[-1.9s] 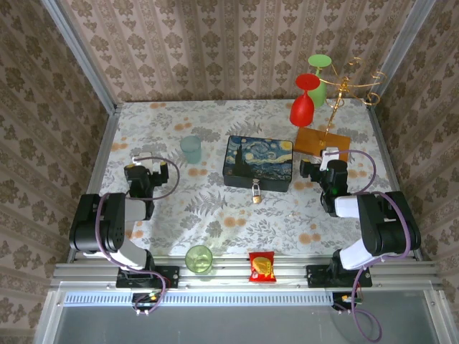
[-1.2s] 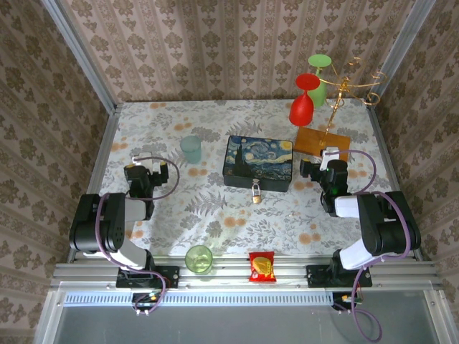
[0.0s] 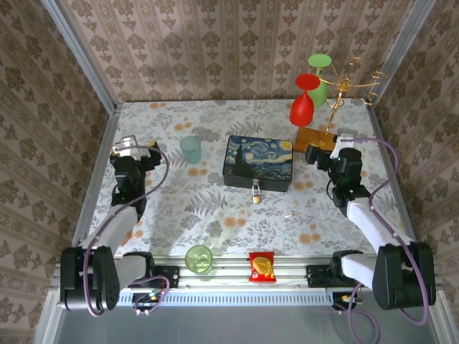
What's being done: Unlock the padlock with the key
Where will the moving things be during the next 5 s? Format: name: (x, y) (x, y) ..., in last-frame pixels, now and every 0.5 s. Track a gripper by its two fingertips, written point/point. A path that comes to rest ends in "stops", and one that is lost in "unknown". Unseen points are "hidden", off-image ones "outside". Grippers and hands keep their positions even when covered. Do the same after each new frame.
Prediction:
small silver key: (289, 216) (289, 216) hidden hidden hidden hidden (279, 187) (269, 186) hidden hidden hidden
robot's left gripper: (123, 149)/(150, 143) (162, 155)/(183, 153) (200, 173)/(219, 174) (206, 172)/(224, 173) (208, 173)/(226, 174) (214, 181)/(229, 176) (246, 194)/(255, 181) (260, 194)/(262, 179) (264, 190)/(263, 176) (259, 184)/(259, 178) (258, 181)/(258, 179)
robot's right gripper: (312, 145)/(338, 148) (300, 175)/(318, 182) (291, 210)/(300, 212) (289, 211)/(297, 212) (290, 211)/(292, 211) (290, 199)/(291, 199) (281, 186)/(281, 186) (270, 186)/(271, 186) (258, 190)/(258, 190) stops

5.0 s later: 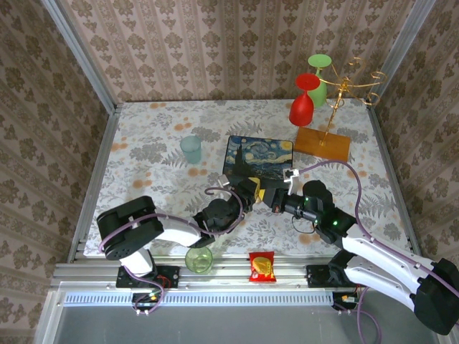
small silver key: hidden hidden hidden (261, 184) (261, 186) (261, 186) (261, 190) (269, 194) (281, 199) (284, 201) (284, 202)
robot's left gripper: (258, 181)/(258, 179) (256, 180)/(256, 179) (264, 163)/(264, 163) (268, 168)/(268, 168) (270, 170)/(270, 171) (269, 169)/(270, 170) (256, 165)/(264, 169) (232, 173)/(251, 175) (242, 194)/(260, 196) (250, 191)/(263, 191) (256, 197)/(266, 197)
robot's right gripper: (260, 192)/(260, 192) (260, 193)/(264, 193) (265, 187)/(270, 184) (261, 191)/(261, 186) (260, 189)/(260, 187) (262, 188)/(262, 188) (264, 192)/(264, 191) (272, 193)/(272, 193) (285, 199)/(285, 199) (286, 203)/(287, 203) (286, 204)/(287, 204)

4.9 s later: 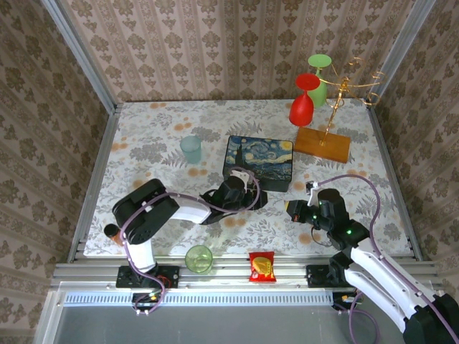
small silver key: (284, 201) (282, 204) (278, 207) (270, 208) (269, 204) (268, 199) (268, 195) (268, 193) stops
robot's left gripper: (256, 195)/(266, 196) (257, 196)/(263, 196) (259, 196)/(260, 196) (259, 193)/(260, 193) (259, 192)/(260, 192) (259, 189)/(259, 189) (260, 188)/(260, 188) (260, 187)/(260, 187) stops
robot's right gripper: (286, 204)/(287, 204) (286, 203)/(286, 203) (281, 211)/(281, 211) (273, 211)/(273, 211) (270, 205)/(270, 205) (269, 200)/(269, 200) (271, 198)/(271, 198) (271, 196)/(271, 196) stops

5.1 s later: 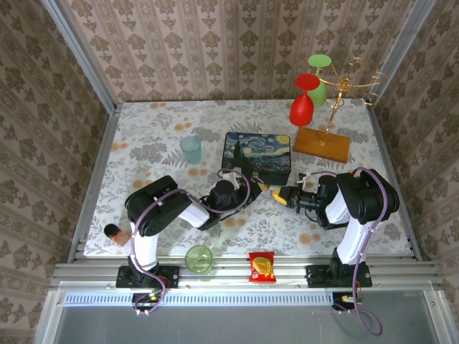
robot's right gripper: (273, 193)/(273, 193) (270, 191)/(270, 191) (269, 192)/(269, 192) (264, 197)/(264, 197) (266, 195)/(266, 195) stops

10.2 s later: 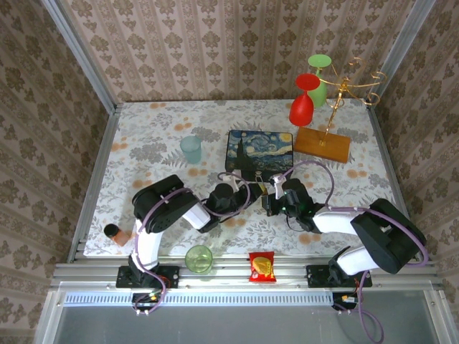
robot's left gripper: (261, 190)/(264, 187) (255, 187)/(260, 184) (259, 180)/(262, 180) (261, 182)/(261, 181) (261, 182)/(262, 182) (261, 182)/(261, 182) (261, 182)/(261, 182) (256, 183)/(261, 181) (257, 157)/(265, 157) stops
robot's right gripper: (262, 198)/(263, 198) (262, 199)/(263, 199) (264, 199)/(264, 199) (269, 200)/(273, 200) (271, 187)/(278, 187) (266, 184)/(269, 184) (264, 184)/(265, 184) stops

